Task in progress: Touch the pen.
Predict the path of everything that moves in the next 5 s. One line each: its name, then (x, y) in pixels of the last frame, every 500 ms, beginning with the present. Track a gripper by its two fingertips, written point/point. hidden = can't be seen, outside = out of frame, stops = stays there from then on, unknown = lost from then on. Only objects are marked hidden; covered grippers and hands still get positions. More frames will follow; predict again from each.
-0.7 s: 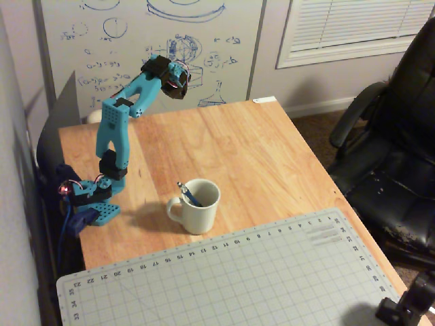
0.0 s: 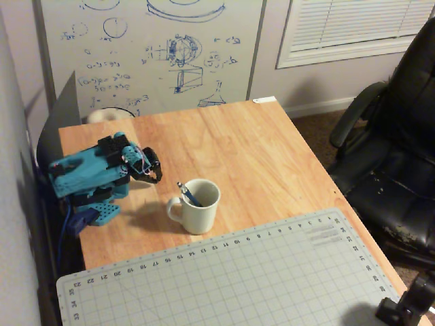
black robot gripper: (158, 183)/(160, 180) (159, 182)/(161, 180) (159, 182)/(162, 179) (159, 182)/(162, 179) (159, 180)/(162, 177) (166, 169)/(169, 166) (182, 164)/(184, 162) (197, 159)/(200, 157) (200, 164)/(203, 162) (195, 174)/(198, 172) (190, 184)/(194, 183)

